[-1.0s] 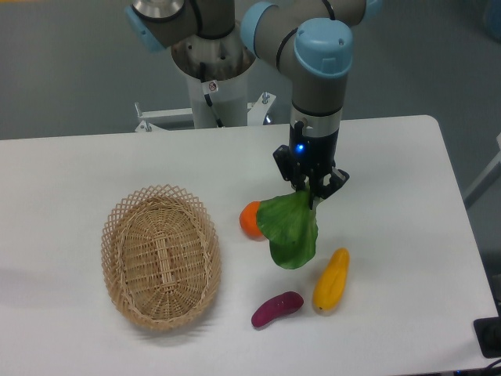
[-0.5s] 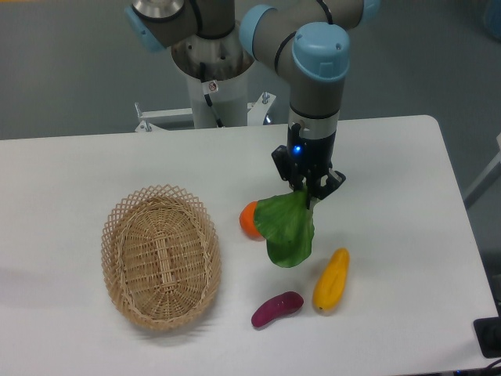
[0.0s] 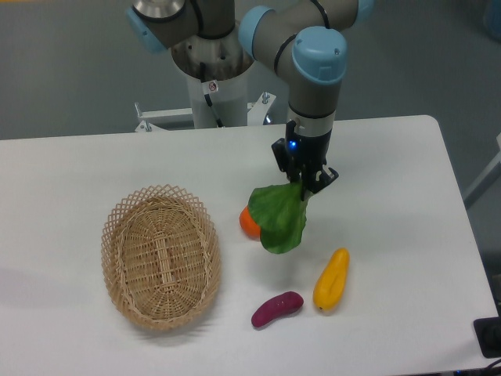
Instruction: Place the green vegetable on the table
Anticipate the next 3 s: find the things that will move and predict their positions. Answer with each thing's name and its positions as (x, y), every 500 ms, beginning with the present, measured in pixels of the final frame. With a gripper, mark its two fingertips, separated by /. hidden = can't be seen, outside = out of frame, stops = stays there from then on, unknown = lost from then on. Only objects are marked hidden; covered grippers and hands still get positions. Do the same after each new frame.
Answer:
green leafy vegetable: (281, 215) (298, 193) (304, 189) (299, 198) stops
gripper: (304, 199)/(292, 191) (323, 182)/(314, 172) (328, 180)/(320, 170) (336, 189)/(313, 162) (352, 187)/(323, 161) (381, 170)/(343, 147) (394, 176)/(348, 159)

